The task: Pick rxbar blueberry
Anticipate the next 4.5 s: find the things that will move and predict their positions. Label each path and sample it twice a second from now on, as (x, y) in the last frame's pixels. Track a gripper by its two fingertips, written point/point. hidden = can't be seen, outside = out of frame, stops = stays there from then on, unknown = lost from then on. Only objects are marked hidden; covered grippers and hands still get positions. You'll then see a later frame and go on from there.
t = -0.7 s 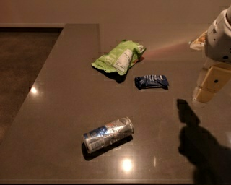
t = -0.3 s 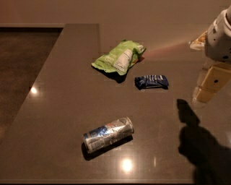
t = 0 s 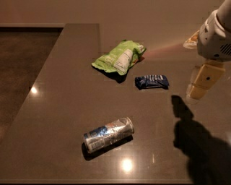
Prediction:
dark blue RXBAR snack bar: (152, 82) (152, 82) (152, 82) (152, 82) (152, 82) (152, 82) (152, 82) (153, 79) (157, 69) (160, 61)
robot gripper: (192, 102)/(184, 45) (176, 98)/(170, 48) (165, 96)/(160, 53) (158, 96)/(153, 60) (154, 97)/(150, 69) (154, 93)/(150, 71) (153, 90)/(150, 74) (153, 85)/(150, 73) (157, 75)/(154, 62) (160, 67)/(157, 54)

